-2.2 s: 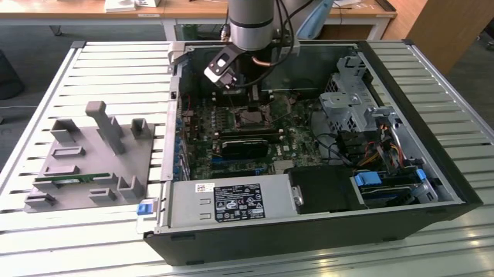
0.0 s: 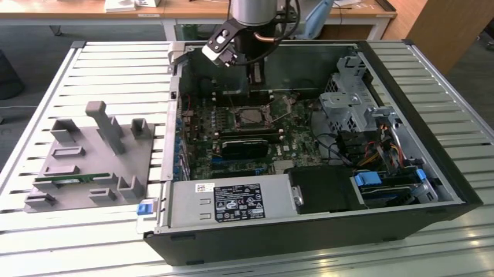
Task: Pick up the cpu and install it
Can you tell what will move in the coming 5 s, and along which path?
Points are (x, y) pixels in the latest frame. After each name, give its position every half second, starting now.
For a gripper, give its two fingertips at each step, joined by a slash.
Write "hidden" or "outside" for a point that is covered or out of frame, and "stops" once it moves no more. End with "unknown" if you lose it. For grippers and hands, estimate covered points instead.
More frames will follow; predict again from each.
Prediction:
gripper: (254, 101)/(254, 101) (255, 103)/(255, 103) (261, 103)/(261, 103) (266, 102)/(266, 102) (272, 103)/(272, 103) (275, 103)/(275, 103) (277, 103)/(277, 103) (280, 103)/(280, 103) (283, 104)/(283, 103) (285, 103)/(285, 103) (288, 103)/(288, 103)

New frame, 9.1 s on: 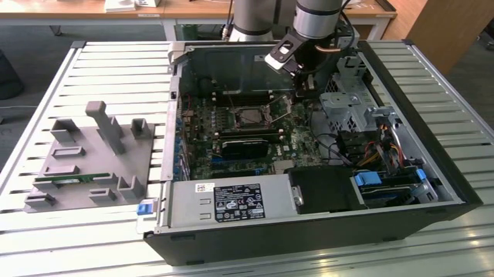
metal CPU socket load plate: (279, 109) (279, 109) (279, 109) (278, 108) (277, 108) (275, 107) (273, 106) (272, 106) (270, 105) (269, 105) (266, 106)
gripper: (296, 105)/(296, 105) (296, 106)/(296, 105) (295, 106)/(294, 106) (293, 105)/(293, 105) (290, 105)/(290, 105) (286, 105)/(286, 105) (282, 105)/(282, 105) (278, 106)/(278, 105) (276, 106)/(276, 106) (274, 106)/(274, 106) (272, 107)/(272, 107)

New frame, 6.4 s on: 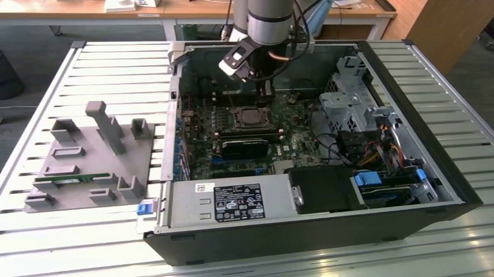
metal CPU socket load plate: (259, 109) (257, 110) (255, 112) (253, 115) stops
gripper: (260, 110)/(260, 110) (258, 110)/(258, 110) (257, 110)/(257, 110) (255, 110)/(255, 110) (253, 110)/(253, 110) (253, 111)/(253, 110) (253, 110)/(253, 110) (253, 108)/(253, 108) (253, 104)/(253, 104) (253, 99)/(253, 98) (253, 95)/(253, 95)

